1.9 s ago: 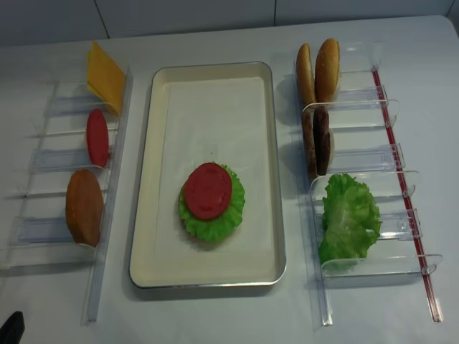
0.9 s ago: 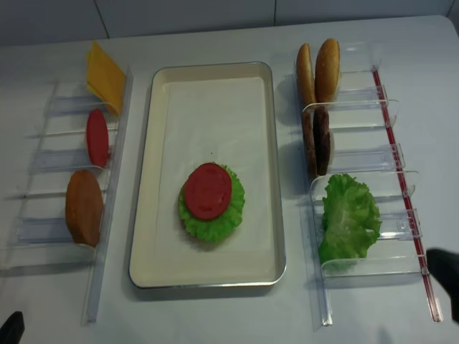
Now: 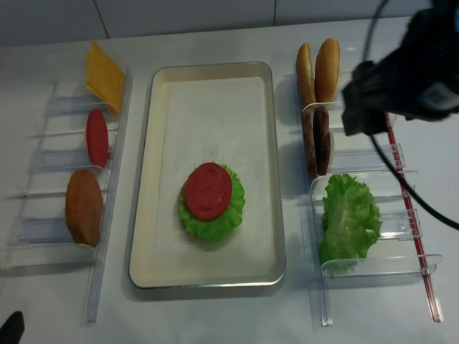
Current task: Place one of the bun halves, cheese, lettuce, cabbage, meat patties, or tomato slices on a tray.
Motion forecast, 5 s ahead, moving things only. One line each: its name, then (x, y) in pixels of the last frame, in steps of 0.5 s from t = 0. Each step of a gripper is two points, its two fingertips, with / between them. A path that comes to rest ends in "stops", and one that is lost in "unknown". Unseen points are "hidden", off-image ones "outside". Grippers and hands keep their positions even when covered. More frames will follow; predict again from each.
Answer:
right gripper: (350, 132)/(367, 123) (297, 122)/(344, 111) (276, 129)/(328, 120) (273, 138)/(322, 132) (271, 138)/(320, 134) (269, 136)/(319, 134) (267, 135)/(318, 135) (266, 140)/(317, 140) (271, 144)/(317, 143) (289, 143)/(314, 143) (297, 142)/(313, 142)

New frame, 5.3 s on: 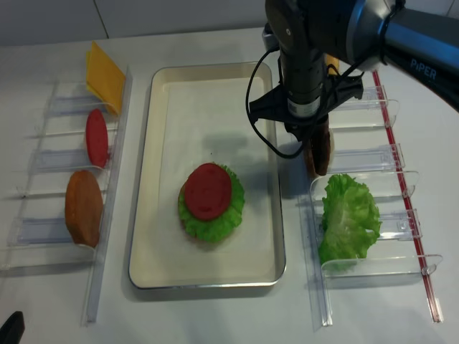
brown meat patty: (309, 143) (306, 136) (303, 129) (280, 136) (242, 150) (198, 163) (202, 168) (206, 172) (210, 177) (209, 179) (208, 182)
right gripper: (302, 142)/(312, 141) (300, 131)/(310, 130) (297, 121)/(308, 120) (276, 125)/(286, 123) (242, 138)/(250, 137) (205, 152)/(200, 148) (211, 156)/(205, 152) (216, 161)/(211, 155) (221, 165)/(216, 159) (219, 169)/(214, 163) (216, 171)/(211, 166)

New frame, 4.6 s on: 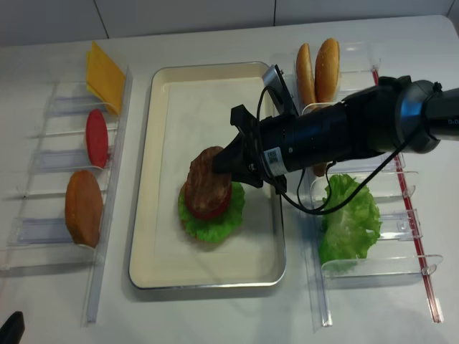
brown meat patty: (209, 180) (207, 182) (206, 186) (205, 189) (206, 190) (209, 189) (212, 189) (211, 190) stops
right gripper: (218, 170)/(213, 164) (216, 172)/(211, 166) (215, 176)/(210, 170) (215, 179)/(208, 172) (220, 183)/(208, 170) (223, 182)/(210, 170) (225, 182)/(213, 169) (228, 184)/(215, 173) (233, 190)/(217, 180) (243, 177)/(226, 171) (255, 149)/(236, 148)

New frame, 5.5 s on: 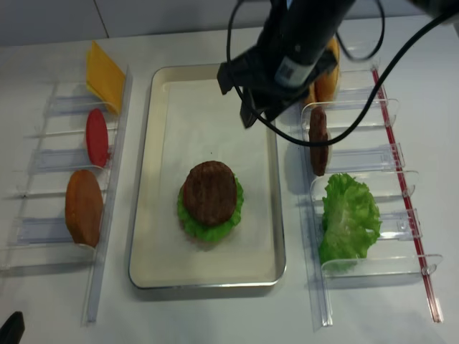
right gripper: (268, 119)/(247, 124) (300, 95)/(278, 99) (370, 171)/(359, 163) outside outside outside outside outside outside outside outside

